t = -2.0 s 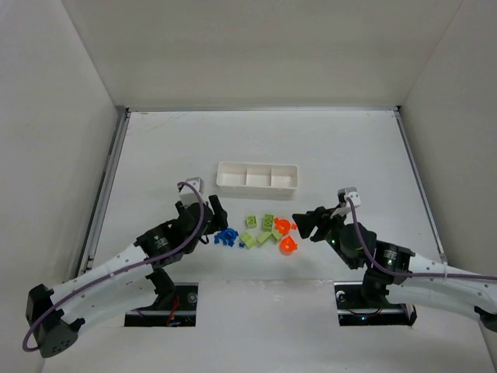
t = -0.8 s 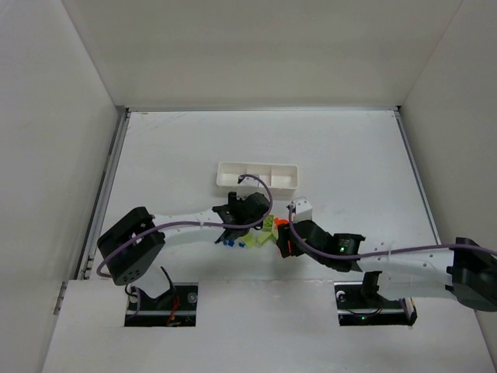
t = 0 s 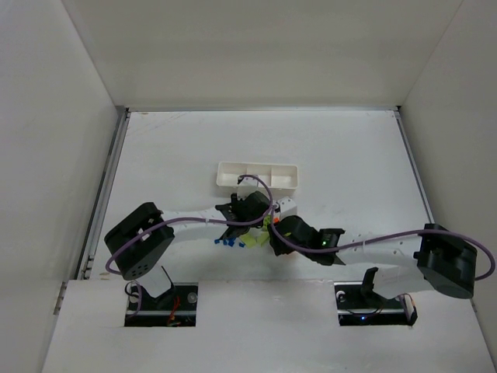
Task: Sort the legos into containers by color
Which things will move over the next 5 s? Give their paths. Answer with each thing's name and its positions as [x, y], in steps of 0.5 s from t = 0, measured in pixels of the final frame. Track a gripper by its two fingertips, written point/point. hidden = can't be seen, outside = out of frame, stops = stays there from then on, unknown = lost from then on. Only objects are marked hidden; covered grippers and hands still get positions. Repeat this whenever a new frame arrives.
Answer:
small lime green brick: hidden hidden hidden [272, 218] [262, 202] [237, 176] [231, 177] [231, 183] stops
robot's left gripper: [246, 214]/[257, 215] [241, 208]/[249, 208] [216, 180]/[224, 178] [223, 167]/[230, 165] [222, 167]/[235, 163] [213, 199]/[222, 196] [225, 234]/[236, 235] [240, 243]/[253, 248] [240, 238]/[256, 242] [250, 237]/[265, 241] [259, 235]/[266, 238]
robot's right gripper: [271, 242]/[282, 236] [270, 240]/[281, 235] [271, 235]/[276, 233] [271, 227]/[276, 225] [268, 212]/[274, 210] [241, 181]/[247, 180] [226, 175]/[239, 173] [250, 186]/[264, 184] [260, 207]/[275, 204] [269, 205]/[283, 204] [271, 204]/[285, 203]

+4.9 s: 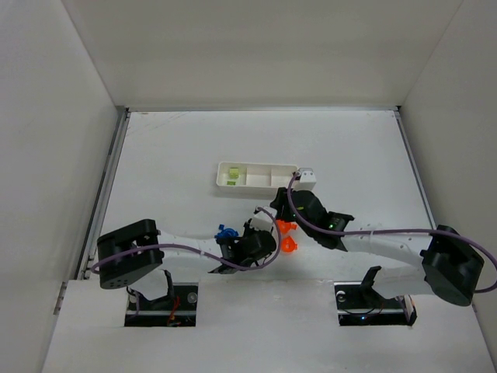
narrow lime green brick: hidden hidden hidden hidden hidden [234, 200] hidden hidden [242, 178] hidden [242, 178]
long lime green brick: hidden hidden hidden hidden hidden [267, 221] hidden [267, 223] [257, 203] [236, 181] [227, 177]
robot's left gripper: [260, 235]/[266, 237] [263, 232]/[270, 235] [263, 233]/[279, 240] [264, 237]/[280, 245] [269, 235]/[277, 239] [251, 222]/[260, 225] [222, 192]/[232, 191] [228, 173]/[237, 171] [224, 174]/[237, 171] [210, 178]/[222, 174] [213, 215]/[223, 213]
robot's right gripper: [271, 204]/[285, 203] [270, 208]/[285, 206] [273, 211]/[288, 210] [272, 211]/[287, 210] [274, 211]/[289, 210] [267, 212]/[279, 211] [262, 215]/[274, 214] [261, 217]/[271, 216] [261, 211]/[269, 211] [242, 181]/[250, 181] [226, 167]/[234, 167]

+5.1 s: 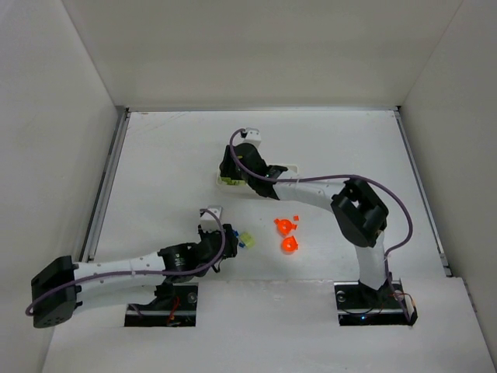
wide lime green brick: [248, 240] [248, 240] hidden hidden hidden hidden hidden hidden hidden [227, 181] [227, 181]
robot's left gripper: [224, 237]/[236, 238] [237, 242]/[251, 245] [240, 237]/[254, 239] [241, 235]/[256, 236] [246, 232]/[263, 234] [251, 230]/[261, 231] [229, 198]/[239, 196] [224, 166]/[233, 164] [223, 170]/[236, 167] [213, 198]/[221, 196] [211, 227]/[220, 225]
robot's right gripper: [222, 166]/[236, 167] [241, 175]/[255, 176] [255, 193]/[269, 193] [262, 190]/[277, 192] [270, 197]/[285, 198] [273, 197]/[289, 198] [282, 191]/[298, 194] [274, 202]/[289, 203] [255, 229]/[262, 227] [237, 249]/[249, 244] [238, 246]/[247, 243]

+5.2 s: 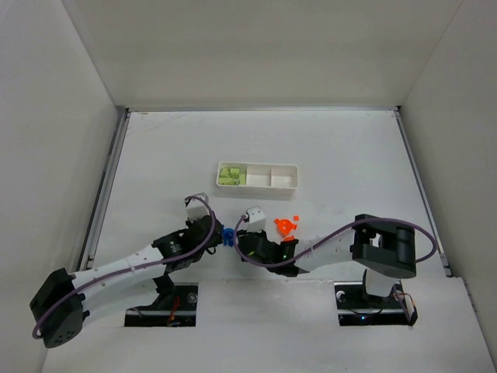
tiny blue brick: hidden hidden hidden [265, 212] hidden hidden hidden hidden hidden hidden [259, 180]
robot's left gripper: [213, 230]/[220, 229] [210, 236]/[219, 235] [211, 239]/[219, 237] [215, 238]/[219, 237] [213, 238]/[218, 237] [212, 229]/[216, 228] [217, 217]/[221, 216] [229, 201]/[234, 200] [238, 180]/[243, 179] [247, 172]/[251, 171] [250, 174]/[259, 172]
robot's right gripper: [239, 245]/[247, 242] [241, 242]/[244, 241] [254, 202]/[257, 202] [256, 174]/[259, 174] [255, 217]/[266, 215] [260, 222]/[270, 221] [263, 218]/[267, 218] [264, 192]/[267, 192] [259, 170]/[262, 170] [265, 167]/[272, 167] [271, 200]/[277, 199]

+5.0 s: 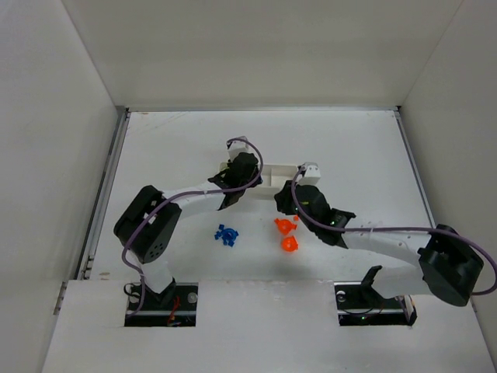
robot's left gripper: [251, 175]/[258, 173] [231, 179]/[238, 177] [204, 218]/[209, 217] [206, 233]/[213, 231] [210, 236]/[218, 233] [214, 233]/[219, 232] [215, 233]/[218, 232] [209, 227]/[212, 226] [204, 214]/[207, 212] [217, 186]/[219, 184] [245, 177]/[248, 176]
robot's right gripper: [275, 195]/[282, 195] [236, 243]/[244, 237] [225, 247]/[235, 240] [225, 241]/[230, 238] [232, 238]/[236, 236] [234, 241]/[242, 236] [227, 242]/[236, 235] [224, 239]/[231, 234] [227, 239]/[234, 234] [232, 239]/[237, 236] [250, 236]/[254, 234]

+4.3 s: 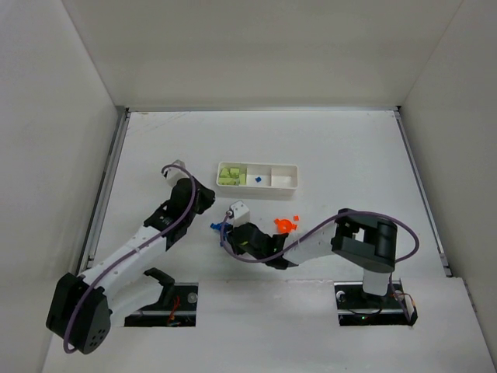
curved blue piece: [224, 228] [224, 228] [224, 228] [224, 228] [224, 228] [224, 228] [224, 228] [225, 228] [223, 225] [215, 211] [208, 196]
robot's left gripper: [210, 193]/[213, 192] [236, 178]/[239, 177] [247, 178]/[253, 176] [236, 181]/[241, 179] [205, 217]/[212, 214] [213, 229]/[223, 226] [217, 229]/[227, 227] [220, 227]/[228, 225] [218, 224]/[223, 222] [201, 209]/[206, 206] [201, 195]/[206, 192]
robot's right gripper: [229, 239]/[233, 236] [243, 240]/[247, 237] [260, 215]/[264, 214] [267, 180]/[271, 180] [257, 176]/[268, 174] [244, 217]/[254, 213] [239, 255]/[248, 249] [238, 260]/[248, 253] [233, 259]/[246, 250] [217, 252]/[226, 246] [222, 240]/[224, 239]

